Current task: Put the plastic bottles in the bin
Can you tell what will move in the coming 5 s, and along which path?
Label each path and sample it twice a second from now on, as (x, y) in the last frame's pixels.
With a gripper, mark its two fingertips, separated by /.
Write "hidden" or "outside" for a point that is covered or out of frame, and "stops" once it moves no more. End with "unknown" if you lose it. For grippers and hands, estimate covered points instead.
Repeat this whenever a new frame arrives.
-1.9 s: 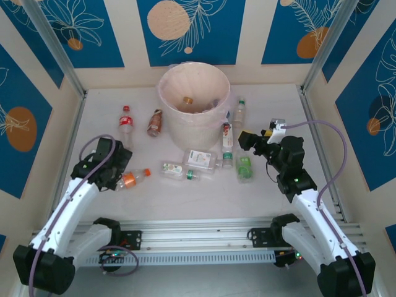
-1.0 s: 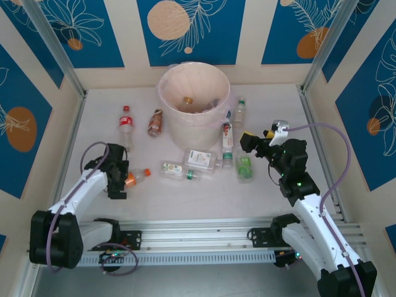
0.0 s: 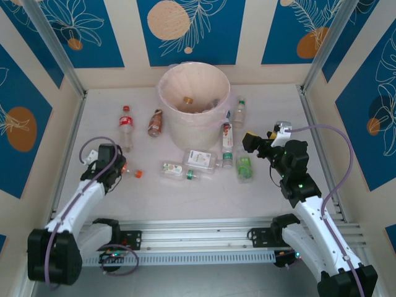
bottle with orange label and cap: (119, 166) (125, 150) (142, 120) (159, 90) (181, 77) (191, 91) (194, 105) hidden hidden hidden hidden
robot's left gripper: (111, 169)/(117, 159) (120, 147)/(127, 140) (130, 113)/(136, 109) (150, 81)/(157, 79) (179, 64)/(187, 64) (191, 85)/(200, 88) (202, 93)/(211, 99) (205, 95)/(217, 104) (192, 85)/(207, 94) (167, 107)/(186, 109) (140, 118)/(160, 115)
robot's right gripper: (248, 132)/(268, 132) (247, 132)/(267, 132) (247, 132)/(267, 132) (247, 132)/(267, 132) (248, 134)/(268, 134) (249, 135)/(270, 135) (249, 135)/(269, 136) (249, 135)/(270, 137) (246, 139)/(267, 145) (237, 152)/(257, 158) (237, 163)/(256, 168)

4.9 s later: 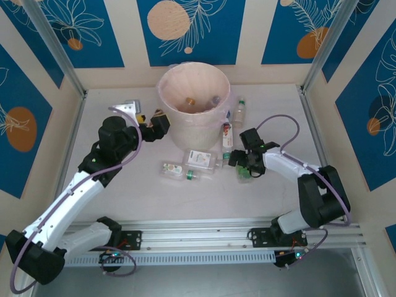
bottle with green label: (244, 166) (246, 166) (247, 164) (249, 150) (239, 119) (217, 93) (207, 86) (206, 91) (189, 106) stops
robot's left gripper: (145, 116)/(165, 115) (136, 119)/(157, 115) (130, 126)/(150, 120) (123, 131)/(142, 121) (122, 133)/(141, 123) (120, 135)/(138, 125) (118, 136)/(136, 125) (118, 136)/(136, 126) (117, 138)/(135, 127) (118, 141)/(136, 130) (136, 137)/(152, 127)
robot's right gripper: (235, 162)/(254, 167) (241, 163)/(257, 168) (242, 160)/(254, 164) (249, 147)/(260, 150) (241, 120)/(251, 121) (210, 87)/(220, 85) (195, 81)/(206, 79) (200, 85)/(217, 83) (199, 85)/(221, 82) (197, 82)/(223, 79) (227, 99)/(252, 98)

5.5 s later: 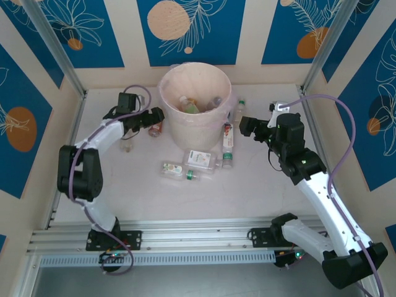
small brown bottle: (155, 123) (155, 123) (155, 123) (154, 122) (152, 116) (140, 92) (162, 85) (187, 81) (197, 85) (201, 92) (205, 99)
robot's left gripper: (145, 124)/(161, 117) (148, 123)/(163, 118) (150, 127)/(165, 123) (151, 127)/(161, 124) (151, 128)/(160, 126) (139, 106)/(149, 103) (158, 65)/(171, 68) (188, 68)/(197, 76) (182, 68)/(197, 84) (178, 64)/(197, 79) (165, 69)/(187, 79)
robot's right gripper: (246, 118)/(269, 121) (250, 120)/(273, 123) (251, 121)/(274, 125) (251, 122)/(274, 127) (252, 123)/(275, 128) (252, 123)/(274, 128) (253, 123)/(275, 128) (253, 123)/(275, 128) (254, 123)/(276, 129) (253, 123)/(276, 129) (250, 128)/(271, 134)

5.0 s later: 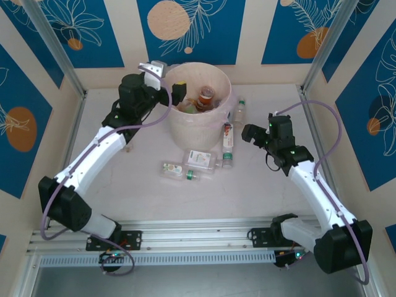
slim bottle with red and white label: (228, 144) (230, 145) (232, 146) (234, 148) (233, 147) (234, 148) (243, 148) (253, 137) (243, 126) (227, 114) (212, 103)
robot's left gripper: (161, 75)/(184, 82) (142, 107)/(164, 105) (125, 118)/(146, 112) (125, 119)/(146, 112) (124, 120)/(145, 113) (123, 121)/(143, 114) (122, 122)/(142, 114) (121, 125)/(141, 116) (120, 127)/(139, 118) (118, 129)/(137, 119) (118, 130)/(136, 120)
robot's right gripper: (248, 130)/(270, 137) (235, 138)/(253, 145) (227, 136)/(241, 141) (234, 137)/(251, 143) (229, 127)/(247, 135) (229, 133)/(242, 138) (240, 131)/(251, 135) (253, 113)/(265, 116) (250, 79)/(260, 81) (218, 45)/(229, 44) (202, 67)/(223, 63)

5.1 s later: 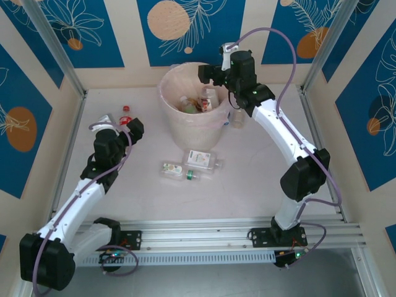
cola bottle with red label and cap: (126, 129) (126, 129) (126, 129) (126, 129) (126, 129) (127, 129) (127, 127) (125, 103) (122, 82) (143, 66) (165, 72)
robot's left gripper: (117, 131)/(135, 120) (115, 135)/(134, 124) (115, 140)/(132, 127) (110, 133)/(131, 125) (114, 121)/(134, 117) (124, 130)/(138, 128) (125, 127)/(136, 125) (123, 99)/(134, 96) (112, 80)/(123, 77) (150, 60)/(160, 59) (176, 67)/(187, 68)
robot's right gripper: (203, 67)/(226, 64) (210, 69)/(235, 66) (229, 94)/(253, 93) (250, 116)/(273, 122) (254, 117)/(276, 124) (255, 118)/(277, 125) (255, 119)/(277, 126) (257, 119)/(279, 126) stops

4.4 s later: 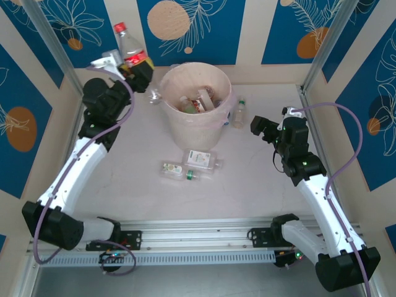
cola bottle with red label and cap: (138, 64) (161, 71) (179, 79) (183, 94) (184, 100) stops
clear bottle with green neck band: (239, 113) (239, 113) (239, 113) (239, 113) (239, 113) (239, 113) (239, 113) (240, 113) (247, 112) (253, 107) (252, 93)
robot's left gripper: (139, 61)/(148, 59) (173, 65)/(184, 66) (173, 76)/(191, 76) (160, 81)/(182, 78) (156, 86)/(179, 82) (148, 98)/(171, 95) (126, 129)/(148, 121) (123, 132)/(144, 123) (122, 133)/(143, 124) (123, 134)/(144, 125) (129, 137)/(149, 128)
robot's right gripper: (258, 119)/(280, 126) (259, 119)/(281, 127) (259, 120)/(281, 127) (258, 121)/(280, 129) (255, 123)/(277, 130) (251, 125)/(271, 133) (239, 110)/(258, 117) (232, 110)/(248, 115) (239, 115)/(251, 118) (246, 118)/(257, 120) (250, 99)/(261, 102)

